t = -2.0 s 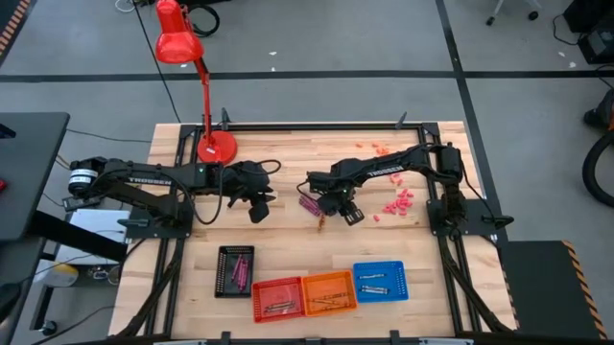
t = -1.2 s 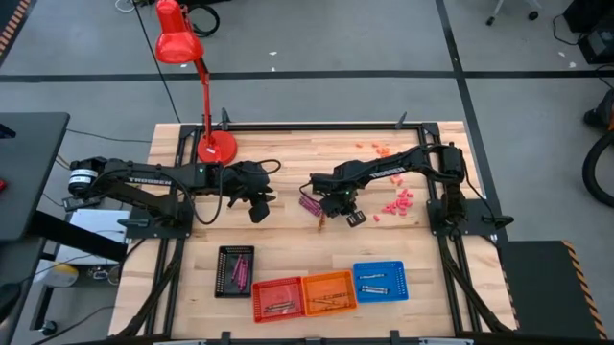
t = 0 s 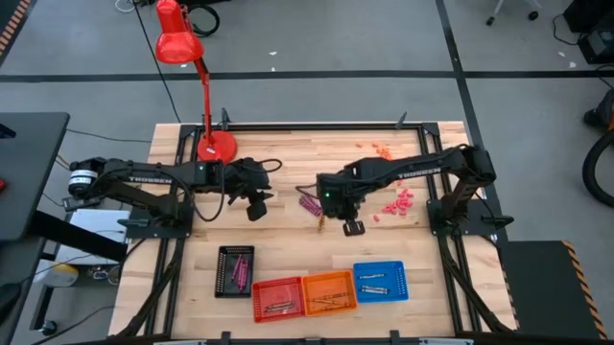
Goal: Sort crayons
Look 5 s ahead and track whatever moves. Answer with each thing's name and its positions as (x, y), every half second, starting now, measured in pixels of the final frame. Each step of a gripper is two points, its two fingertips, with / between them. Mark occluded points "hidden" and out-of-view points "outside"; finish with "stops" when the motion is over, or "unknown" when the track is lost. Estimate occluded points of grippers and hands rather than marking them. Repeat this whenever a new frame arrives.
robot's left gripper: (271, 188)/(273, 195) (269, 178)/(271, 185) (269, 170)/(272, 176) stops
robot's right gripper: (339, 219)/(339, 218) (358, 261)/(357, 260) (373, 283)/(373, 282) (374, 284)/(373, 282) (374, 280)/(374, 277) (378, 290)/(377, 286) (357, 255)/(356, 251) (344, 206)/(343, 201) (340, 200)/(338, 192) (339, 206)/(337, 198) (339, 209)/(337, 201)

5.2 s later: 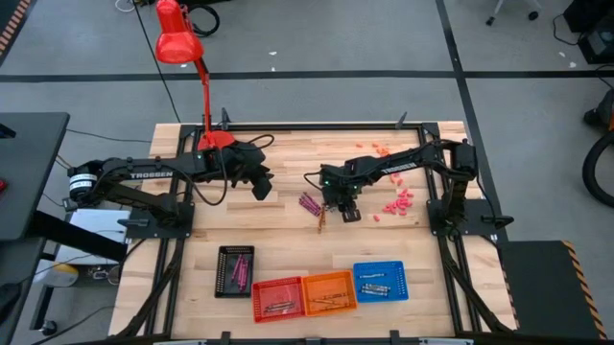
robot's right gripper: (340, 211)/(338, 203) (345, 216)/(343, 210) (344, 211)/(344, 211) (344, 209)/(343, 208) (354, 224)/(354, 223) (369, 252)/(369, 250) (376, 271)/(376, 270) (374, 279)/(374, 277) (378, 282)/(378, 280) (374, 282)/(374, 281) (380, 294)/(380, 288)

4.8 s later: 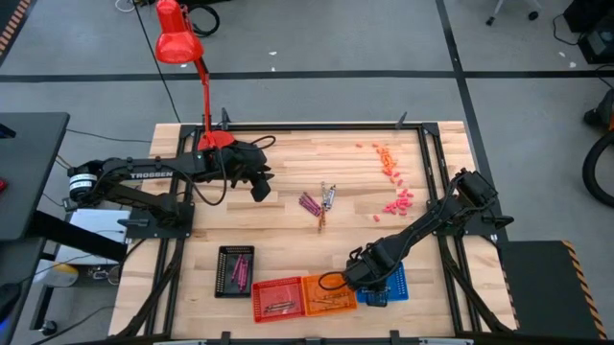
orange crayon: (320, 221) (320, 221) (320, 221) (320, 221) (320, 221) (320, 221) hidden hidden hidden (321, 223) (326, 236)
robot's left gripper: (271, 169)/(274, 175) (271, 169)/(274, 175) (271, 169)/(274, 175) (276, 179)/(278, 186) (277, 183)/(279, 189) (279, 182)/(281, 188) (268, 189)/(270, 195) (266, 190)/(268, 196) (266, 190)/(268, 196) (266, 190)/(268, 196) (265, 195)/(268, 202)
robot's right gripper: (374, 286)/(374, 281) (378, 291)/(377, 286) (351, 242)/(350, 237) (328, 207)/(330, 203) (315, 212)/(318, 210) (318, 217)/(319, 216) (317, 217)/(318, 217) (318, 222)/(323, 220) (323, 225)/(327, 223) (326, 225)/(326, 224) (326, 235)/(327, 234)

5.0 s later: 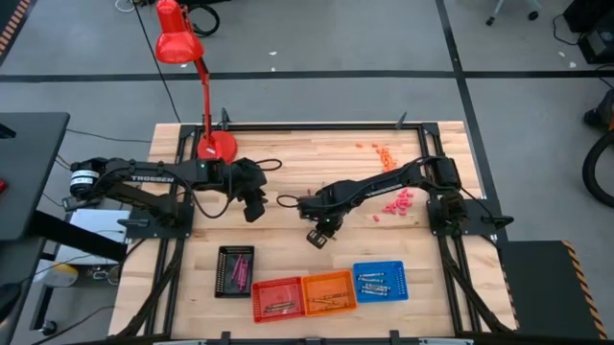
orange crayon: (326, 236) (325, 254) hidden hidden hidden hidden hidden hidden (331, 287) stops
robot's left gripper: (265, 195)/(268, 202) (268, 195)/(270, 201) (268, 195)/(270, 201) (269, 195)/(271, 201) (272, 179)/(275, 184) (280, 175)/(284, 179) (284, 188)/(288, 192) (297, 205)/(298, 209) (297, 206)/(297, 211) (280, 202)/(279, 208) (279, 196)/(280, 202)
robot's right gripper: (326, 235)/(327, 234) (328, 256)/(328, 255) (324, 280)/(324, 278) (327, 286)/(327, 284) (329, 294)/(328, 293) (333, 296)/(332, 295) (333, 285)/(333, 282) (329, 289)/(330, 286) (320, 288)/(322, 286) (313, 261)/(316, 259) (339, 212)/(341, 210)

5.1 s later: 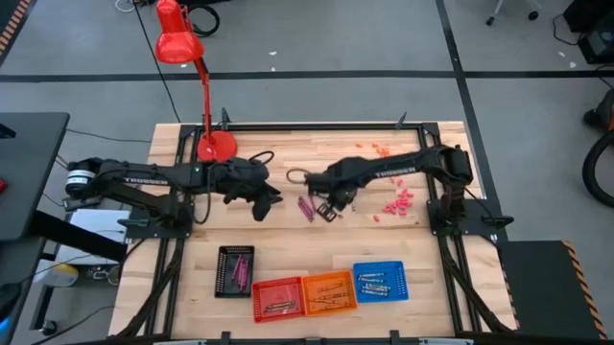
grey crayon: hidden (332, 197) hidden hidden hidden (342, 204) hidden hidden hidden (370, 271) (370, 270)
robot's left gripper: (280, 194)/(282, 199) (285, 199)/(289, 202) (286, 198)/(291, 202) (290, 202)/(294, 206) (290, 207)/(294, 210) (289, 209)/(293, 213) (273, 212)/(276, 217) (277, 209)/(280, 214) stops
robot's right gripper: (339, 205)/(341, 203) (337, 192)/(340, 190) (331, 197)/(337, 194) (335, 200)/(341, 197) (340, 201)/(341, 201) (342, 202)/(343, 201) (343, 220)/(344, 219) (377, 267)/(377, 265) (385, 282)/(385, 280) (385, 285)/(385, 280) (363, 264)/(363, 261)

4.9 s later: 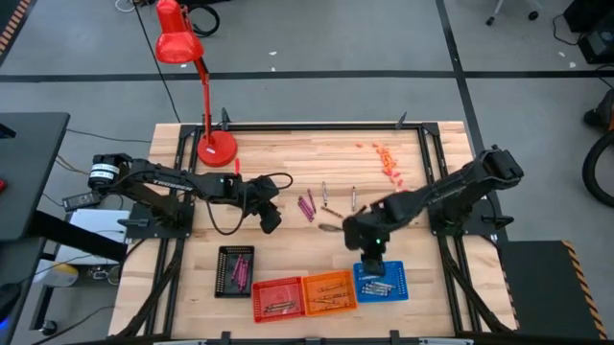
grey crayon: (353, 198) hidden hidden (353, 198) hidden hidden hidden hidden hidden hidden (353, 224)
robot's right gripper: (366, 272)/(366, 268) (351, 216)/(353, 212) (351, 186)/(359, 181) (353, 192)/(360, 189) (349, 191)/(357, 188) (351, 196)/(359, 193) (355, 198)/(360, 196) (359, 200)/(360, 200) (349, 205)/(350, 204) (348, 216)/(349, 215) (356, 225)/(356, 224)

